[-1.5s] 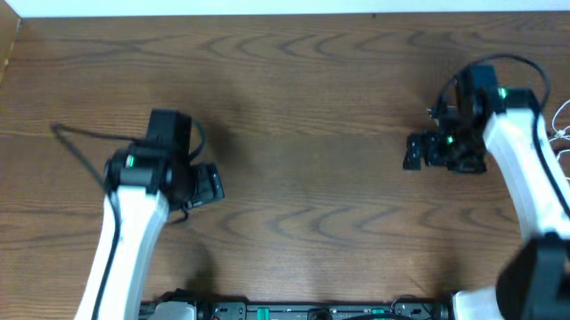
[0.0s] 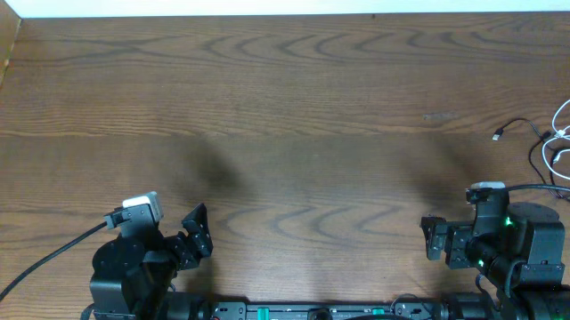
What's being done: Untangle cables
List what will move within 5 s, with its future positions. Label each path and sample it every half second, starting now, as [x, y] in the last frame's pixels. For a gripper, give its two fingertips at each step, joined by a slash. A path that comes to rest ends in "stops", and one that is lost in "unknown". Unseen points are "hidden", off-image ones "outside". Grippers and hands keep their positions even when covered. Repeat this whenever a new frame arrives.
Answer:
robot's left gripper: [161, 213]/[203, 206] [161, 213]/[203, 206] [161, 213]/[203, 206] [161, 213]/[203, 206] [161, 214]/[203, 206] [161, 214]/[203, 206] [161, 214]/[203, 206] [158, 222]/[200, 213] [160, 201]/[198, 193] [167, 176]/[208, 176] [170, 180]/[210, 180]
robot's right gripper: [423, 220]/[473, 218] [428, 214]/[480, 210] [429, 188]/[483, 180] [430, 172]/[487, 162] [416, 181]/[464, 175] stops

